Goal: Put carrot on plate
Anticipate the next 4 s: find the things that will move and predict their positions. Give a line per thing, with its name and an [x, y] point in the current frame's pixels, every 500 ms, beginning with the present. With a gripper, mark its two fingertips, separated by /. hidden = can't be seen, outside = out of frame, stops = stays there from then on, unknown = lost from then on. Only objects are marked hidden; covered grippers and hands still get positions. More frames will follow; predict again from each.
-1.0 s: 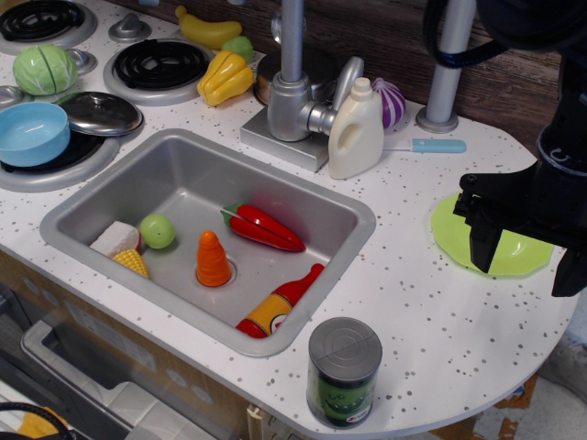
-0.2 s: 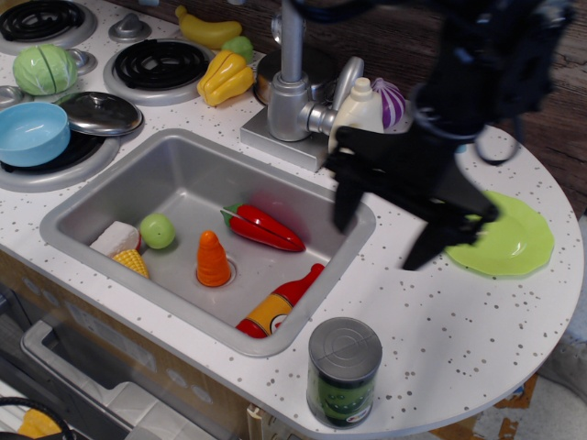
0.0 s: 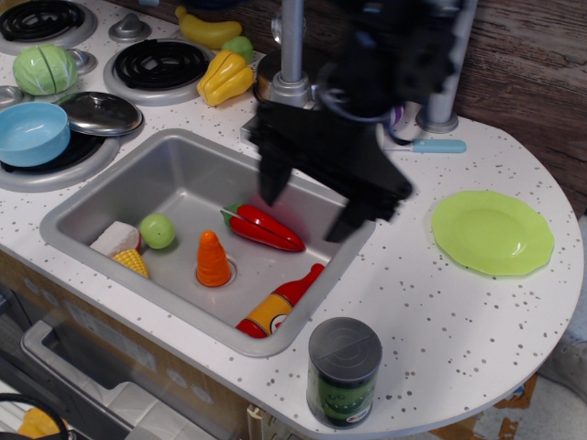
orange toy carrot: [213, 261] [213, 261] [213, 261] [213, 261] [213, 261] [213, 261] [213, 261] [307, 176] [476, 155]
black robot gripper: [269, 204]/[332, 241] [196, 197]/[249, 224] [180, 228]/[217, 251] [189, 226]/[219, 247] [192, 246]/[223, 269] [199, 258]/[217, 275] [201, 258]/[215, 273] [289, 171]/[322, 188] [452, 150]/[496, 170]

